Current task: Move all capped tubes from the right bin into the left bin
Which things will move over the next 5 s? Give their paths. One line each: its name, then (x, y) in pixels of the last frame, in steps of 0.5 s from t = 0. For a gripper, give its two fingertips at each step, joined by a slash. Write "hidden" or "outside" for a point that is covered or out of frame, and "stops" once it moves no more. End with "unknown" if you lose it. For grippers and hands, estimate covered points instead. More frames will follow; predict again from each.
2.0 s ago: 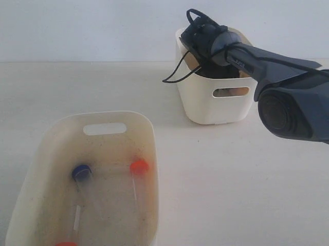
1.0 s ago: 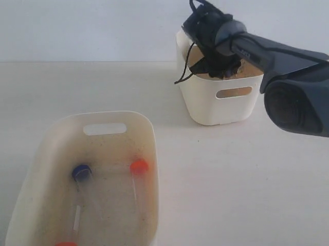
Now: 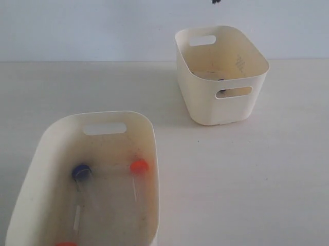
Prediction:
clear tube with blue cap: (211, 83) (212, 85) (213, 86) (215, 86) (216, 87) (220, 88) (219, 88) (219, 88) (218, 89) (217, 89) hidden
cream bin with WORLD print: (222, 76) (222, 76) (221, 76) (221, 76) (220, 76) (225, 75) (225, 75) (225, 75) (225, 75) (226, 74) (244, 76)
robot's right gripper: outside (202, 61)/(222, 57) (201, 78)/(225, 72) (202, 84)/(227, 82) (200, 88)/(226, 86) (222, 69)/(247, 68) (222, 43)/(245, 44) (229, 41)/(249, 37) (230, 61)/(234, 43) (230, 75)/(229, 57) (240, 97)/(236, 80)

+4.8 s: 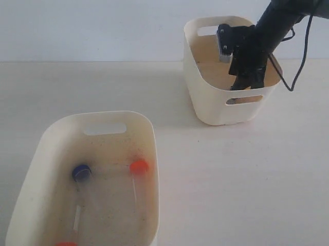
cream bin with WORLD print: (232, 71) (262, 84) (269, 87) (274, 90) (276, 91) (276, 91) (277, 92) (251, 67) (233, 48) (242, 63) (252, 78)
robot's right gripper: (234, 89)/(232, 73) (231, 110)/(228, 94) (226, 103)/(226, 103) (236, 82)/(236, 82) (263, 37)/(272, 33) outside (320, 92)/outside (289, 82)/(290, 83) (265, 64)/(265, 65) (256, 62)/(256, 62) (284, 58)/(285, 58)

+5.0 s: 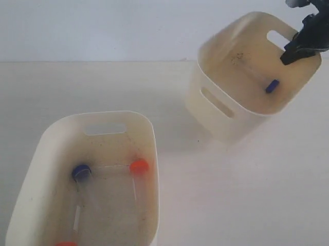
clear tube with blue cap: (260, 76) (246, 95) (232, 114) hidden hidden hidden hidden hidden hidden hidden hidden
cream bin with WORLD print: (252, 78) (247, 85) (242, 92) (235, 95) (234, 97) (234, 97) (234, 97) (234, 97) (235, 97) (238, 94) (237, 91)
robot's right gripper: (284, 58)/(285, 58) (266, 67)/(266, 66) (257, 63)/(257, 61) (253, 58)/(259, 37) (253, 34)/(267, 12) (221, 71)/(230, 58) (210, 101)/(219, 88) (213, 122)/(219, 104) (222, 122)/(222, 121) (225, 96)/(225, 96) (227, 94)/(227, 94)

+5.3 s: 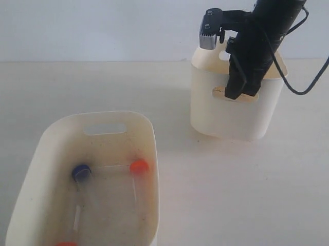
cream bin with WORLD print: (238, 91) (246, 88) (249, 76) (247, 81) (237, 69) (220, 87) (228, 66) (250, 84) (255, 91) (264, 104) (263, 104)
robot's right gripper: (229, 94)/(229, 94) (249, 126)/(247, 108) (246, 74)/(246, 74) (242, 87)/(242, 87) (234, 76)/(234, 76) (217, 87)/(217, 87) (221, 60)/(221, 60) (240, 75)/(240, 75) (245, 87)/(245, 83) (265, 128)/(261, 107) (263, 127)/(261, 103)

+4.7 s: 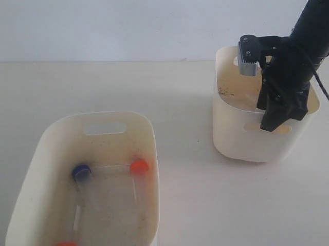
robot's right gripper: (265, 128)/(261, 107) (261, 125)/(260, 100) (272, 128)/(267, 101) (268, 133)/(264, 104) (264, 106)/(264, 73) (247, 68)/(266, 46) (241, 77)/(265, 72) (246, 95)/(269, 89) (245, 97)/(267, 90) (246, 90)/(269, 83) (236, 85)/(259, 77)

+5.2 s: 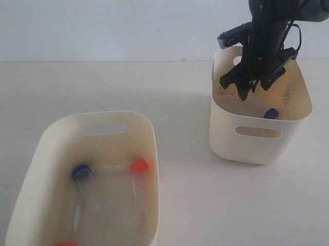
clear tube with blue cap: (261, 106) (261, 106) (261, 106) (261, 108) (254, 94) (234, 53) (113, 118) (108, 191) (124, 190) stops
robot's right gripper: (241, 96)/(263, 86) (244, 106)/(265, 96) (243, 109)/(264, 99) (248, 112)/(260, 106) (254, 93)/(268, 87) (216, 51)/(233, 50) (94, 115)/(117, 111) (92, 134)/(96, 133) (202, 190)/(203, 189) (244, 175)/(245, 174) outside

